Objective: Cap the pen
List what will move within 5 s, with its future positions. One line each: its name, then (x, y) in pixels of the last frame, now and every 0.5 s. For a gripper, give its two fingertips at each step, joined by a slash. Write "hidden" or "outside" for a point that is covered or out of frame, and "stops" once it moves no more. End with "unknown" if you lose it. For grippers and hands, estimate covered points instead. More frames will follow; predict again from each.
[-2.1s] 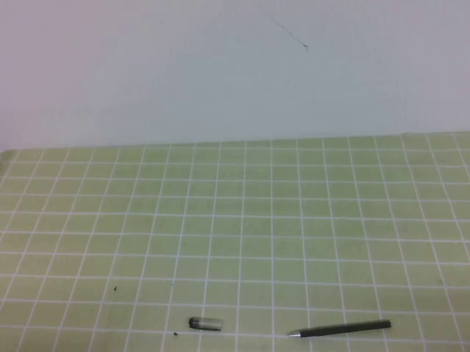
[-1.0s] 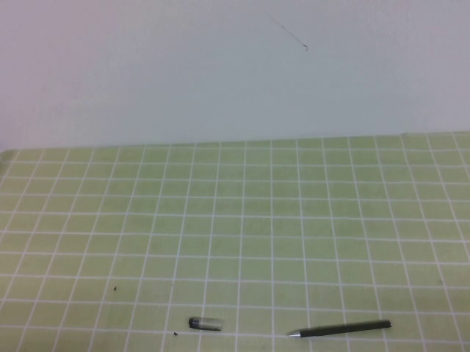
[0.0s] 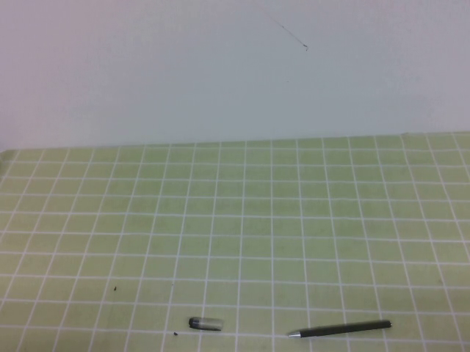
robot's left gripper: outside outside outside outside outside outside (86, 322)/(86, 322) (110, 329)/(111, 329) (111, 330)/(111, 330) (113, 334)/(114, 335) (116, 340)/(116, 340)
robot's right gripper: outside outside outside outside outside outside outside (415, 309)/(413, 300) (386, 345)/(379, 316) (377, 331)/(372, 310) (381, 337)/(376, 320)

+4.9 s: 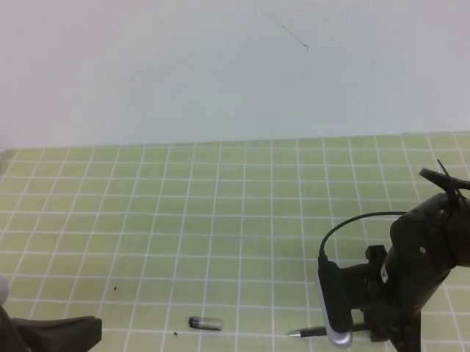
black pen: (340, 329) (336, 316) (328, 289) (324, 272) (327, 277) (330, 287) (331, 289) (330, 279) (328, 263) (326, 247) (332, 216)
robot's left gripper: (116, 340)/(116, 340) (110, 338)/(110, 338) (104, 326)/(104, 326) (99, 332)/(99, 332) (101, 341)/(101, 341) (103, 349)/(103, 349) outside outside outside outside (118, 321)/(124, 323)
robot's right gripper: (382, 336)/(376, 319) (371, 302)/(369, 297) (355, 271)/(355, 271) (346, 293)/(339, 256) (348, 289)/(345, 269) (356, 277)/(354, 266) (352, 289)/(350, 274) (346, 285)/(343, 266) (356, 296)/(355, 292) (374, 279)/(374, 279) (364, 240)/(364, 240)

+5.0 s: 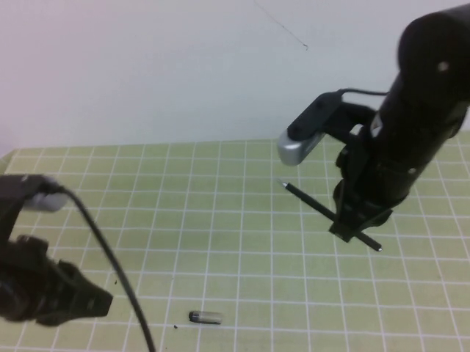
black pen: (332, 216) (388, 255) (440, 350) (448, 350) (448, 351) (446, 351) (446, 351) (444, 351) (427, 351) (383, 351) hidden
translucent pen cap: (206, 318) (206, 318) (206, 318) (206, 318) (206, 318) (206, 318) (206, 317) (208, 304) (217, 258) hidden (311, 275)
robot's left gripper: (118, 321)/(124, 323) (165, 289)/(174, 303) (194, 290)/(193, 324) (196, 305)/(197, 337) (202, 295)/(204, 327) (213, 312)/(206, 344) (212, 338)/outside (216, 322)/(215, 326) (243, 281)/(243, 281) (281, 307)/(281, 308) (299, 298)/(299, 298)
robot's right gripper: (364, 240)/(364, 240) (414, 275)/(414, 275) outside outside outside outside outside outside outside outside outside

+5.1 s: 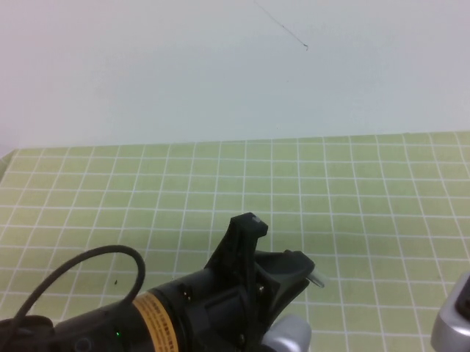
black pen: hidden hidden hidden hidden hidden (350, 346) (348, 315) (332, 281) (313, 291) (313, 297) (313, 297)
translucent pen cap: (311, 275) hidden hidden hidden hidden (322, 304) (325, 267) (320, 236) (304, 255) (303, 262) (303, 262)
robot's left gripper: (303, 294)/(303, 294) (313, 345)/(313, 345) outside outside outside outside (338, 336)/outside (253, 245)/(254, 245) (166, 220)/(166, 221) (55, 222)/(55, 223) outside
robot's right gripper: outside outside outside outside outside outside (370, 341)/(370, 341) (335, 262)/(336, 262) (304, 288)/(325, 287) (408, 268)/(409, 268) outside

